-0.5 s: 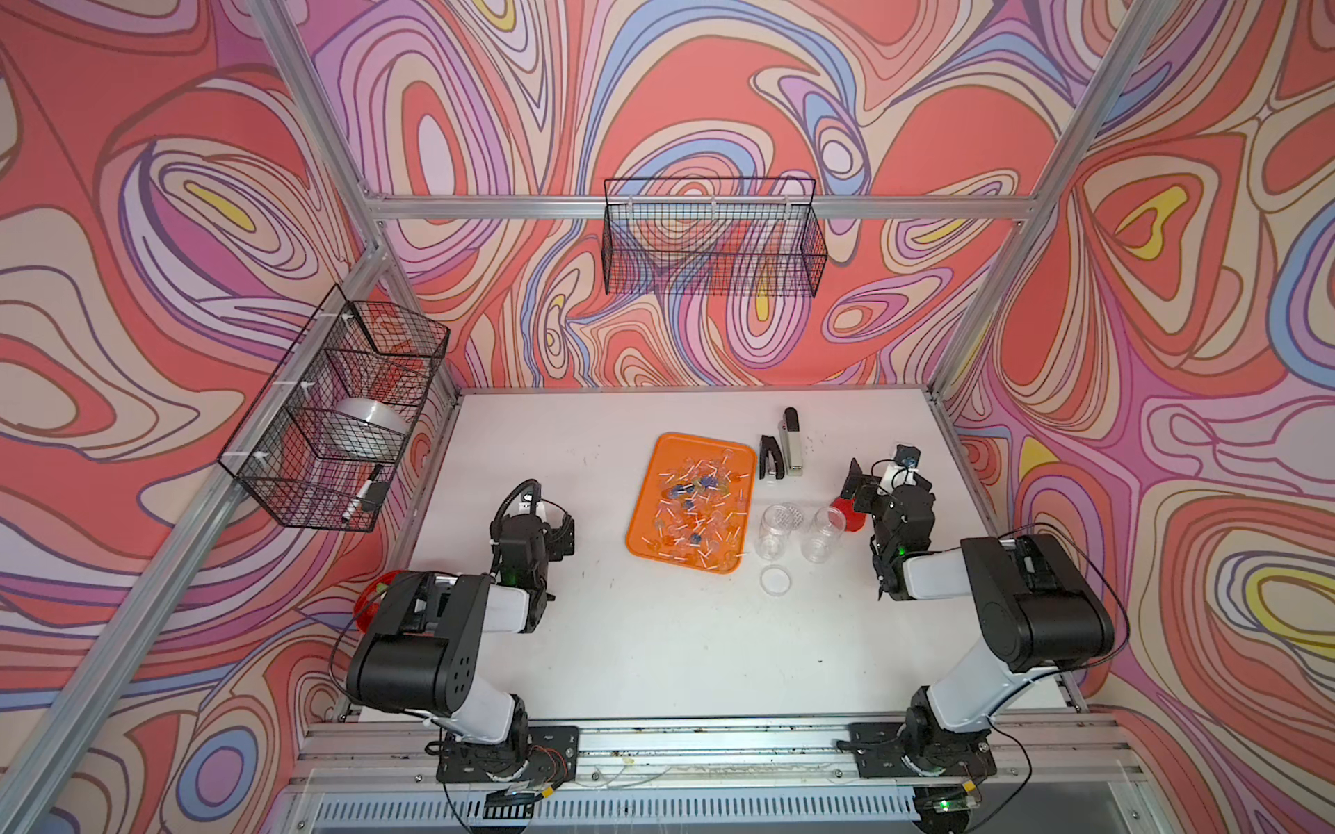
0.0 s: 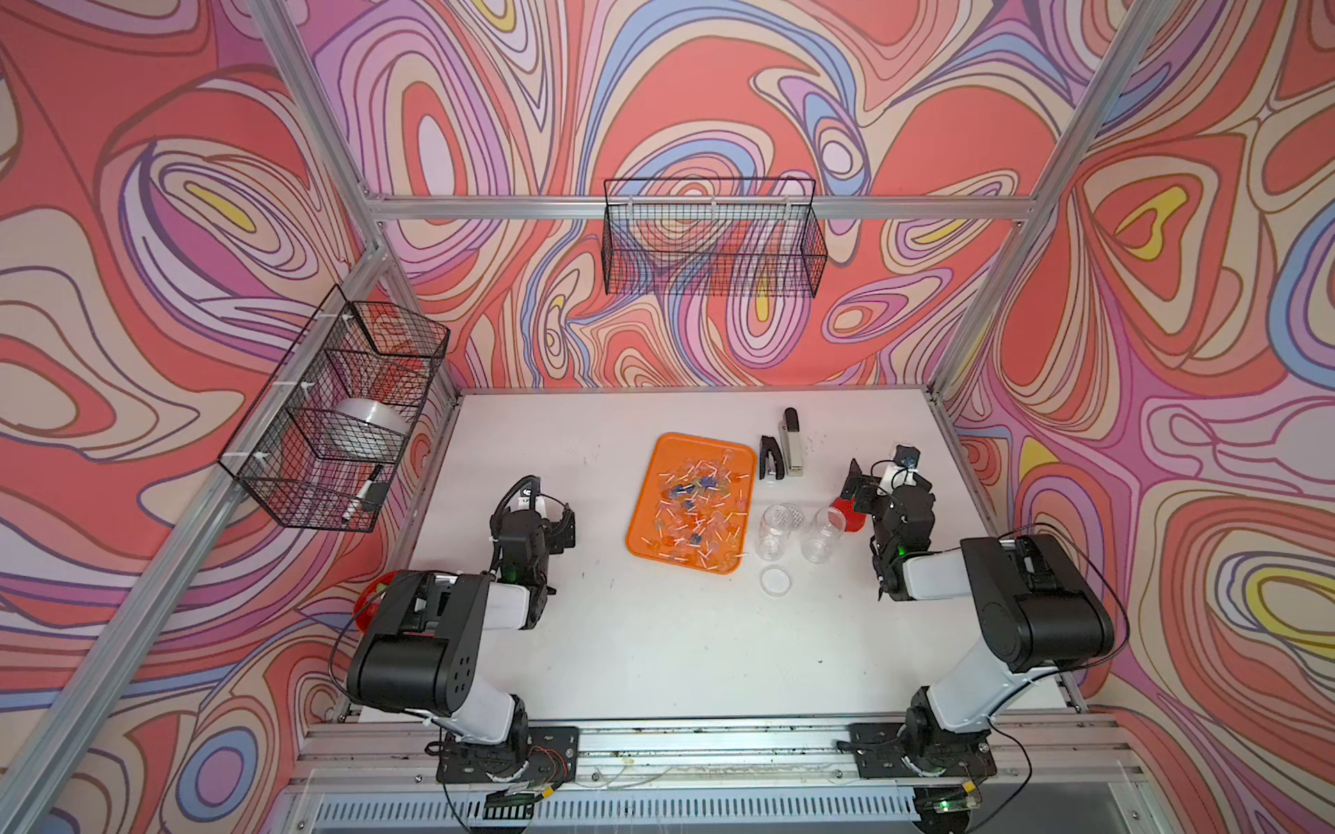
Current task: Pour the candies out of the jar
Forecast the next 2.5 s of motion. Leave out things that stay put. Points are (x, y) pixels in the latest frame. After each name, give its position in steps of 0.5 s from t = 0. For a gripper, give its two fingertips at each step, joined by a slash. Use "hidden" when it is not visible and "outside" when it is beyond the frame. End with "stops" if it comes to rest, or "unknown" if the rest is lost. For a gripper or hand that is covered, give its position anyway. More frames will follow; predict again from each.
robot's right gripper: (853, 463)/(904, 471) (853, 462)/(904, 471) (853, 462)/(904, 471) (873, 470)/(875, 470) (846, 476)/(895, 482) (846, 476)/(895, 482)

